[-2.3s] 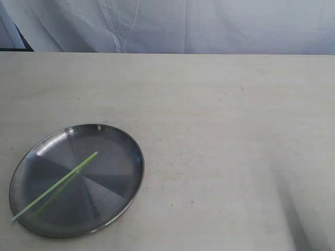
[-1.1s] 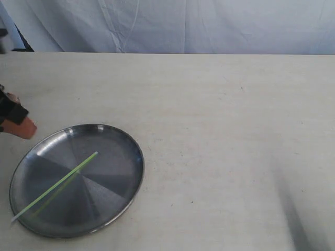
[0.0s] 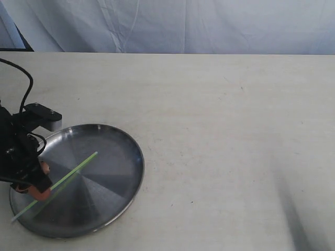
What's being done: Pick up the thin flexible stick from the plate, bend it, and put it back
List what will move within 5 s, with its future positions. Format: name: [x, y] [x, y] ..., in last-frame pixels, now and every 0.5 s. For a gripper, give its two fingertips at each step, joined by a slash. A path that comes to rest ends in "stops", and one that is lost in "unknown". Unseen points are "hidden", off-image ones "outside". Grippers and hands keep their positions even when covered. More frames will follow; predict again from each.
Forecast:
thin green glow stick: [55, 186] [55, 186] [53, 186] [51, 179] [69, 153] [113, 135] [147, 124] [153, 115] [156, 110] [155, 115] [162, 113]
robot's left gripper: [32, 187]/[47, 200] [33, 195]/[49, 207] [29, 204]/[45, 216] [25, 210]/[27, 211] [52, 178]/[54, 180] [101, 152]/[103, 153] [132, 162]/[134, 164] [140, 155]/[142, 157] [142, 154]/[143, 155] stops
robot's right gripper: outside outside outside outside outside outside outside [235, 71]/[243, 83] [160, 68]/[174, 74] [159, 74]/[163, 76] [158, 79]/[160, 79]

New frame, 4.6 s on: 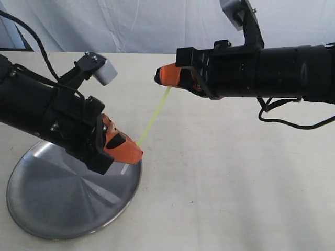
thin green glow stick: [154, 116] [163, 112] [169, 110] [170, 108] [167, 102] [165, 98] [161, 104] [160, 112] [160, 120] [161, 128] [163, 139]
robot's left gripper: [141, 155]/[142, 157] [149, 149]/[150, 151] [156, 137]/[157, 140] [155, 129]/[156, 131] [161, 115]/[162, 117] [151, 91]/[152, 93] [148, 89]/[150, 91] [148, 98]/[150, 100] [149, 107]/[151, 108] [149, 113]/[151, 114] [154, 126]/[156, 127]
robot's right gripper: [156, 78]/[157, 79] [162, 78]/[164, 78] [166, 87]/[167, 87] [167, 90]/[168, 90] [164, 95]/[165, 95] [160, 106]/[161, 105] [152, 117]/[152, 117] [152, 129]/[153, 128] [153, 136]/[153, 134] [155, 142]/[155, 140] [157, 151]/[157, 150]

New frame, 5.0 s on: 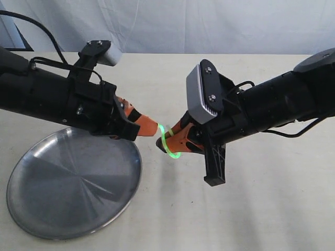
thin green glow stick: [163, 139] [163, 145] [165, 149] [166, 151] [166, 152] [163, 148] [159, 140] [154, 128] [150, 120] [150, 125] [110, 145]
robot's left gripper: [154, 126]/[156, 127] [159, 129]/[161, 130] [166, 138]/[167, 139] [166, 138]/[167, 139] [167, 140]/[169, 141] [168, 141]/[169, 142] [161, 119]/[163, 120] [162, 117]/[164, 117] [155, 113]/[157, 114] [138, 124]/[140, 125] [92, 135]/[94, 136]
robot's right gripper: [157, 151]/[157, 150] [154, 157]/[154, 155] [158, 164]/[158, 162] [158, 164]/[158, 162] [157, 166]/[157, 164] [157, 166]/[157, 165] [145, 140]/[146, 139] [139, 134]/[140, 133] [140, 128]/[142, 129] [157, 134]/[177, 138] [176, 116]/[198, 120]

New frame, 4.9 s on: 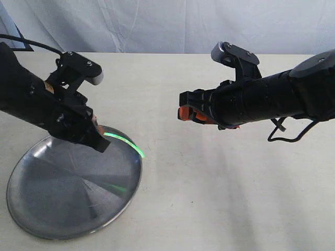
thin green glow stick: [116, 137] [86, 177] [73, 192] stops
robot's left gripper: [103, 134]/[105, 136] [66, 147]/[68, 148] [53, 137]/[76, 148] [44, 55]/[44, 55] [32, 98]/[33, 98] [33, 98]/[33, 98] [33, 98]/[33, 98] [33, 98]/[33, 98] [33, 98]/[33, 98] [33, 98]/[33, 98] [18, 115]/[19, 115]
robot's right gripper: [176, 117]/[198, 121] [178, 117]/[201, 120] [175, 124]/[196, 125] [211, 119]/[211, 119] [244, 129]/[244, 129] [260, 113]/[260, 113] outside outside outside stops

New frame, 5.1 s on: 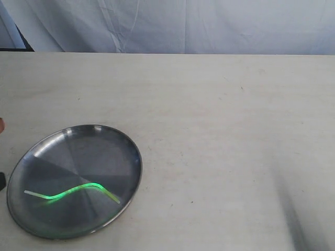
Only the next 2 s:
robot's left gripper: [2, 122]/[2, 122] outside outside stops

